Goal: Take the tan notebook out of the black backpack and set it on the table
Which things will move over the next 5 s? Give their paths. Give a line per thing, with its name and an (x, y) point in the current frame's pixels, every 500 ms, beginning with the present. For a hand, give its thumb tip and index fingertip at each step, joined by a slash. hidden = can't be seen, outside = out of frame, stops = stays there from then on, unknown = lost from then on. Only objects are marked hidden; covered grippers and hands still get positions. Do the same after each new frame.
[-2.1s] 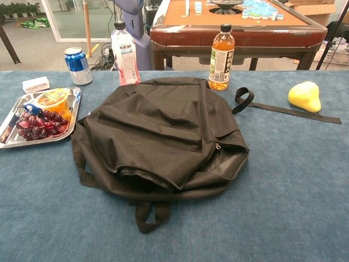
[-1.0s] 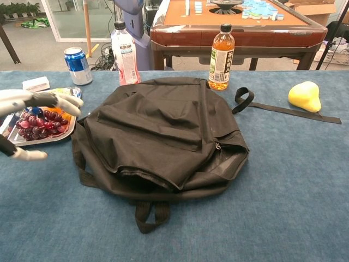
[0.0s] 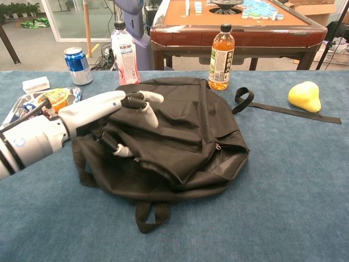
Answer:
black backpack: (160, 140) (161, 137) (162, 128) (162, 125) (162, 122) (162, 121) (161, 120) (161, 120) (160, 119) (159, 118) (157, 117)
tan spiral notebook: hidden (170, 134) (170, 134) (170, 134) (170, 134) (170, 134) (170, 134) (170, 134) (169, 132) (164, 127) (160, 121)
left robot hand: (133, 154)/(156, 126) (143, 96)/(151, 77) (151, 68)/(148, 55) (154, 62)/(152, 48) (152, 56)/(149, 43) (152, 55)/(148, 41) (151, 54)/(147, 41) (149, 54)/(146, 41) (147, 54)/(143, 41) (144, 52)/(139, 39) (140, 51)/(135, 38)
right robot hand: outside outside (333, 155)/(305, 115) (256, 181)/(230, 150) (203, 171)/(188, 144) (206, 165)/(189, 141) (210, 168)/(187, 142) (203, 167)/(179, 141) (195, 164)/(171, 139) (184, 156)/(165, 134) (176, 145)/(161, 129)

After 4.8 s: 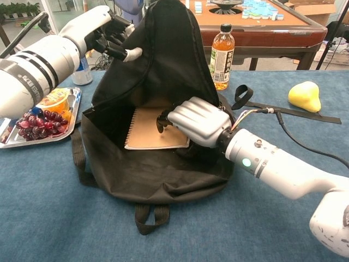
black backpack: (158, 117) (156, 116) (156, 114) (156, 113) (156, 112) (155, 111) (154, 111) (152, 114) (151, 119) (155, 133) (158, 140)
tan spiral notebook: (160, 123) (160, 118) (163, 114) (165, 111) (166, 109) (167, 109) (176, 111) (221, 120) (283, 130) (288, 98) (270, 90)
left robot hand: (141, 51)/(136, 38) (139, 50)/(133, 37) (138, 48)/(131, 35) (136, 44)/(130, 31) (135, 43)/(127, 30) (132, 41)/(124, 28) (127, 40)/(119, 28) (123, 49)/(115, 35) (115, 62)/(108, 46) (109, 80)/(111, 63) (102, 78)/(106, 53)
right robot hand: (177, 150)/(161, 132) (175, 139)/(162, 125) (177, 126)/(170, 121) (177, 116)/(172, 115) (174, 112)/(168, 108) (175, 110)/(167, 104) (191, 83)/(180, 75) (239, 56)/(228, 53) outside outside outside

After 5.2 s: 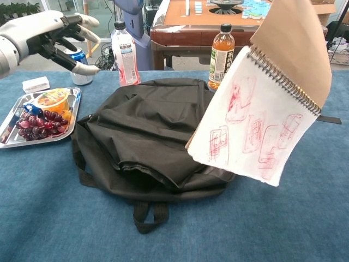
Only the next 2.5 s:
tan spiral notebook: (266, 101) (229, 106) (229, 132) (233, 148) (231, 160) (231, 160)
left robot hand: (99, 70)/(99, 41) (87, 68)/(88, 40) (81, 69)/(81, 40) (78, 70)/(79, 40) (62, 73)/(65, 41) outside
right robot hand: outside (225, 20)/(216, 15) (218, 64)/(200, 38) (227, 93)/(195, 27) (270, 88)/(241, 11) outside

